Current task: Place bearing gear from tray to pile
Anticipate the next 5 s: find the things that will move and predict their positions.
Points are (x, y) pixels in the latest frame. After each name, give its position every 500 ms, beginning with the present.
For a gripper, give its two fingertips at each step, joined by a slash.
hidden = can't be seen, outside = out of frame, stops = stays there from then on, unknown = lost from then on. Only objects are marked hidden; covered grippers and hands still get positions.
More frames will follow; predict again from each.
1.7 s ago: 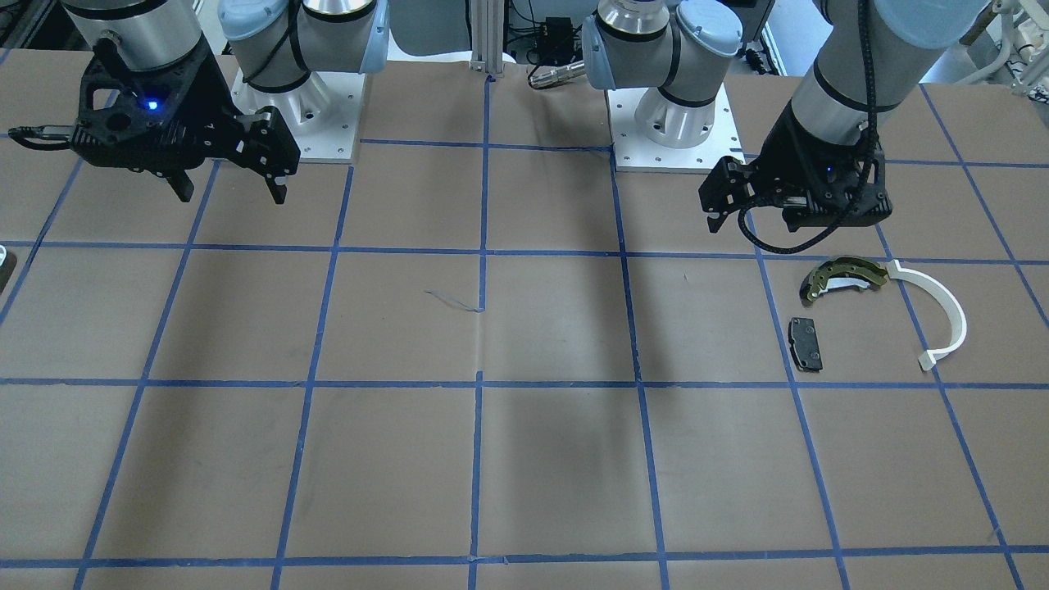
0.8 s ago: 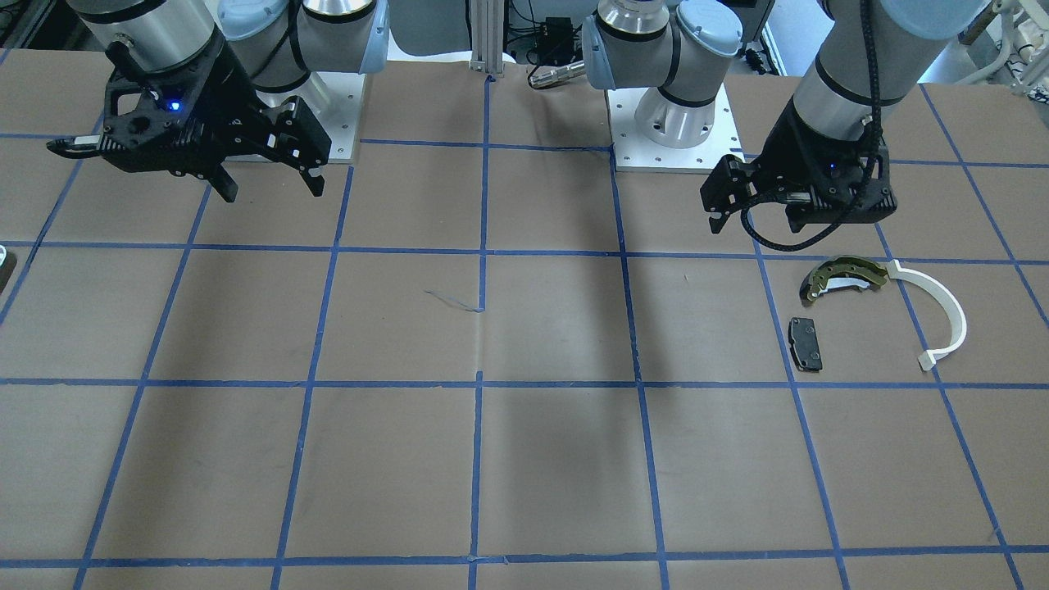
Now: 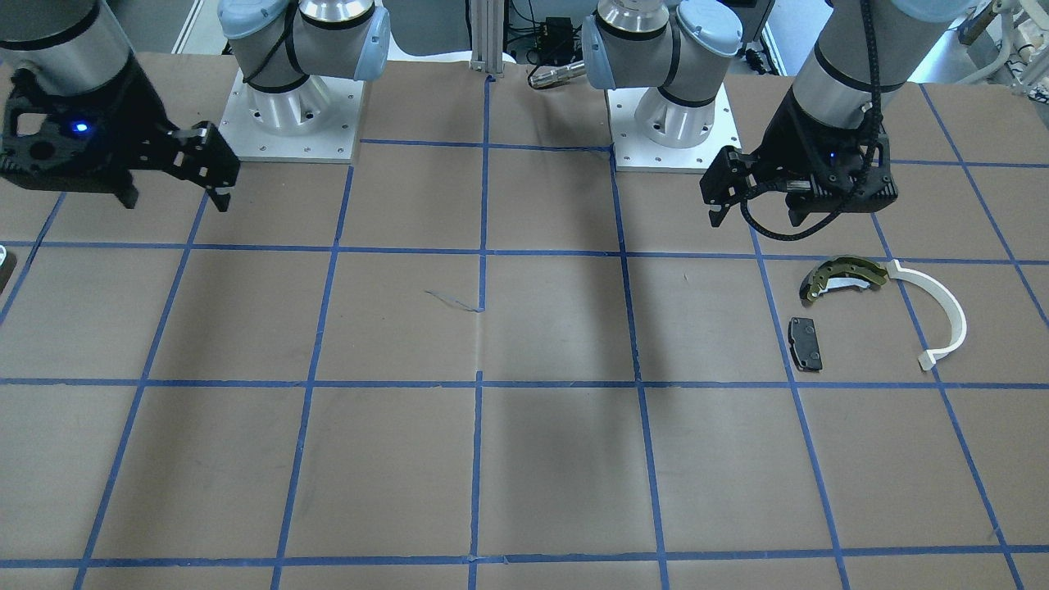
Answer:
robot's right gripper: (221, 205)/(135, 201) (49, 216)/outside outside outside outside outside outside outside outside outside (5, 300)/outside

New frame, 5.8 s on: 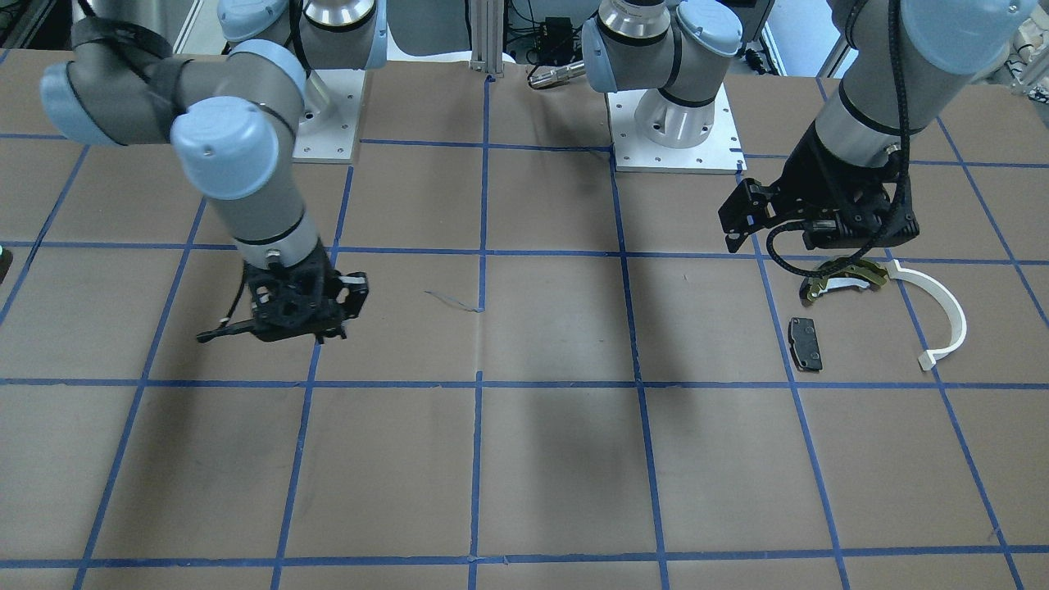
robot's left gripper: (801, 245)/(731, 247) (805, 246)/(734, 249) (798, 250)/(729, 253) (796, 250)/(728, 253) (786, 273)/(718, 275) (703, 319)/(640, 314) (631, 336)/(573, 325) (607, 346)/(552, 334) (596, 353)/(546, 342) (585, 353)/(555, 346) (583, 351)/(559, 346)
robot's right gripper: (340, 335)/(322, 339) (520, 330)/(504, 331) (579, 336)/(564, 338) (559, 335)/(516, 338) (376, 313)/(305, 304) (167, 295)/(95, 273) (26, 295)/outside outside outside outside outside

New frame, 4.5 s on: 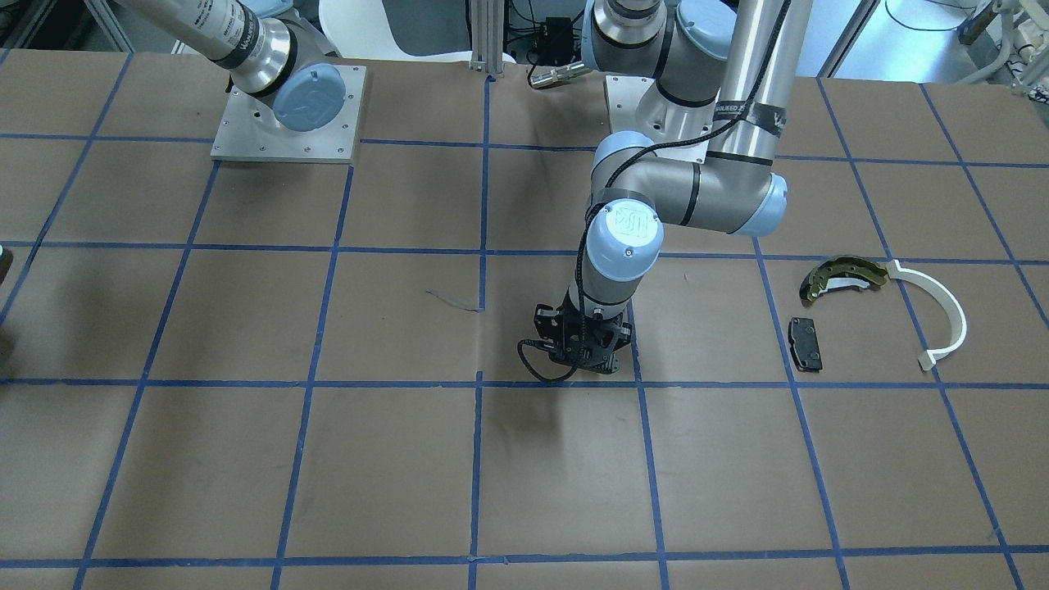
robot's left gripper: (586, 353)/(554, 345) (583, 352)/(559, 346) (579, 350)/(565, 347) (631, 348)/(617, 347) (768, 351)/(753, 352) (875, 338)/(860, 338) (889, 332)/(876, 332) (864, 342)/(852, 341) (857, 342)/(845, 341) (862, 342)/(839, 342) (895, 351)/(843, 349)
robot's right gripper: outside outside outside outside outside outside outside (121, 346)/(102, 345) (365, 346)/(348, 343) (497, 329)/(482, 327) (528, 327)/(511, 326)

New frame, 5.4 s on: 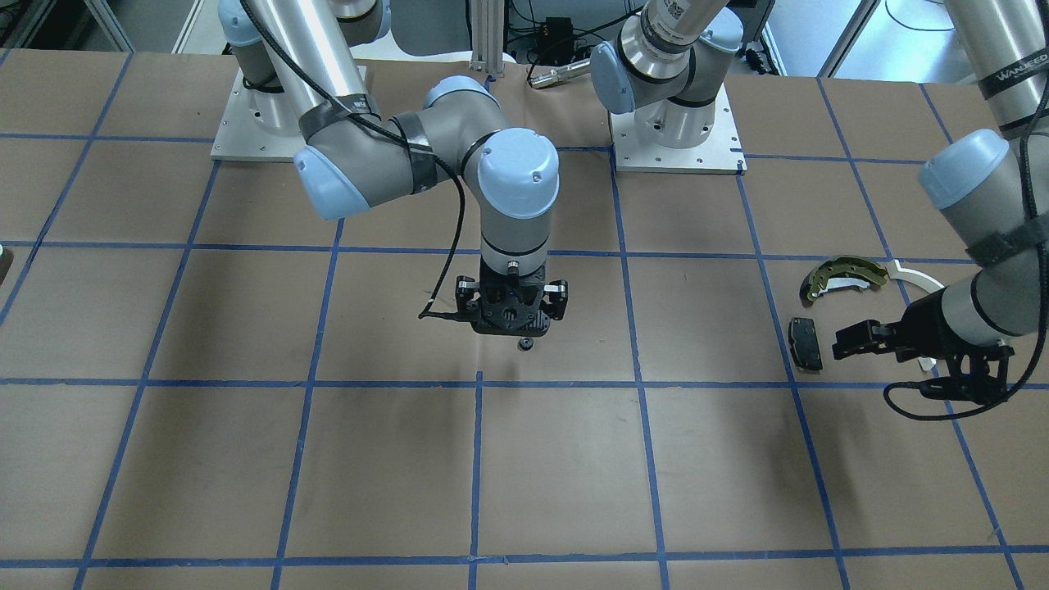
robot's left gripper: (890, 356)/(833, 353) (806, 376)/(742, 368) (667, 367)/(604, 355) (582, 364)/(523, 357) (563, 347)/(508, 340) (554, 345)/(513, 340) (552, 347)/(513, 342) (535, 344)/(521, 342) (564, 359)/(550, 358) (713, 379)/(698, 378) (855, 362)/(840, 361)
robot's right gripper: (531, 330)/(482, 327) (396, 322)/(323, 323) (311, 246)/(227, 249) (303, 240)/(217, 242) (283, 240)/(193, 241) (285, 230)/(194, 231) (287, 218)/(195, 222) stops

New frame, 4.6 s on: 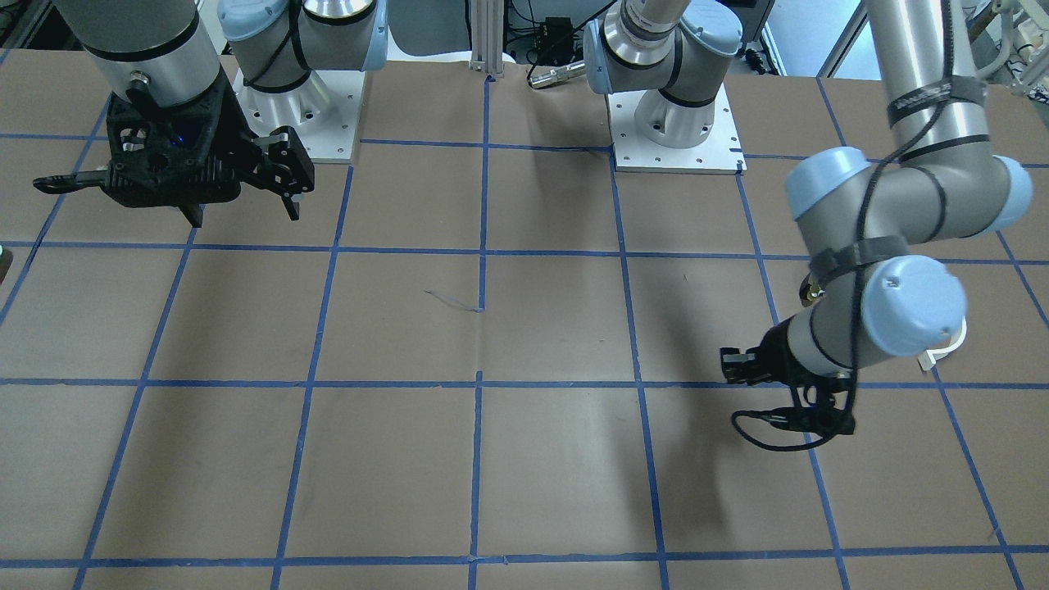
small black bearing gear: hidden hidden (882, 347) (877, 341) (871, 334) stops
robot's left gripper: (745, 377)/(730, 376) (870, 358)/(856, 357) (890, 351)/(877, 349) (886, 343)/(874, 341) (879, 336)/(867, 335) (872, 334)/(860, 333) (883, 335)/(856, 332) (914, 345)/(865, 341) (914, 329)/(850, 325) (832, 293)/(756, 281) (757, 257)/(683, 246)

